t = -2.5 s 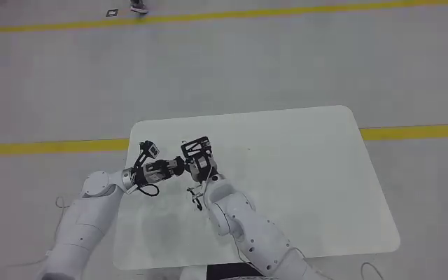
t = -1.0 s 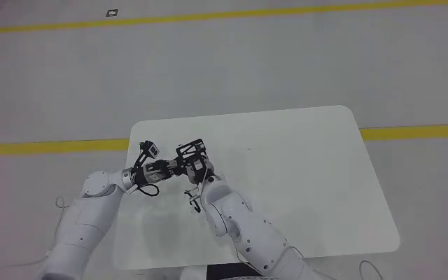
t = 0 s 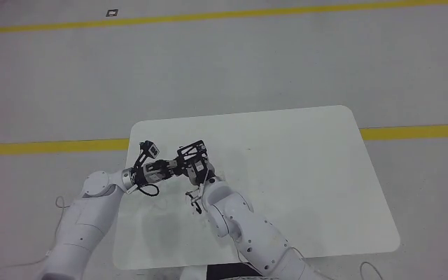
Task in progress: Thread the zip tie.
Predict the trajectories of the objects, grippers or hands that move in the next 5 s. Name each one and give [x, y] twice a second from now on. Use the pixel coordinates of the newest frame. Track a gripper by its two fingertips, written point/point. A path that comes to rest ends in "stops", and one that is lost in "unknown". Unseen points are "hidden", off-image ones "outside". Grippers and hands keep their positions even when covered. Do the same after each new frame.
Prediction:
black zip tie: hidden [180, 158] [181, 159] hidden hidden hidden [176, 157] [168, 150] stops
robot's left gripper: [185, 163]/[185, 162] [185, 163]/[185, 162] [185, 163]/[185, 162] [185, 163]/[185, 162] [185, 163]/[185, 162] [185, 163]/[185, 162] [185, 163]/[185, 162] [175, 154]/[174, 154] [177, 152]/[177, 151] [175, 152]/[175, 151] [178, 153]/[178, 153]
robot's right gripper: [186, 152]/[186, 152] [176, 156]/[198, 146] [186, 149]/[186, 149] [185, 151]/[185, 151] [183, 151]/[185, 150] [169, 163]/[209, 142] [169, 163]/[210, 142] [183, 163]/[208, 151] [184, 161]/[199, 158] [205, 143]/[193, 162] [204, 140]/[190, 165]

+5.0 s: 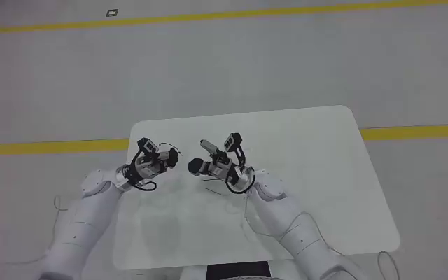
black zip tie: [171, 148] [170, 148] [170, 148] [171, 148] [171, 148] [178, 153] [180, 154] stops
robot's right gripper: [204, 140]/[190, 165] [191, 147]/[183, 162] [185, 149]/[181, 159] [183, 150]/[180, 155] [181, 152]/[181, 153] [186, 152]/[186, 152] [188, 153]/[188, 153] [187, 155]/[187, 155] stops

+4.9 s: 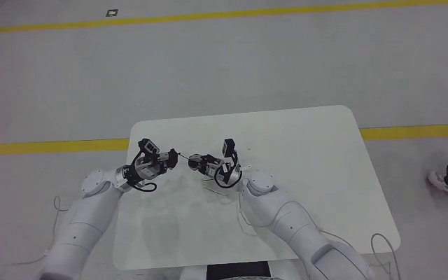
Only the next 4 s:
black zip tie: [181, 155] [182, 155] [183, 155] [183, 155] [183, 155] [183, 153] [180, 150] [176, 148] [173, 149]
robot's left gripper: [178, 154]/[178, 154] [178, 154]/[178, 154] [178, 154]/[178, 154] [178, 154]/[178, 154] [179, 153]/[179, 153] [177, 152]/[177, 152] [175, 150]/[174, 150] [175, 150]/[175, 150] [169, 150]/[169, 149]
robot's right gripper: [189, 156]/[189, 157] [190, 157]/[190, 157] [191, 157]/[191, 157] [192, 157]/[192, 157] [192, 157]/[192, 157] [192, 156]/[192, 157] [202, 141]/[199, 161] [215, 131]/[207, 156] [229, 123]/[219, 142]

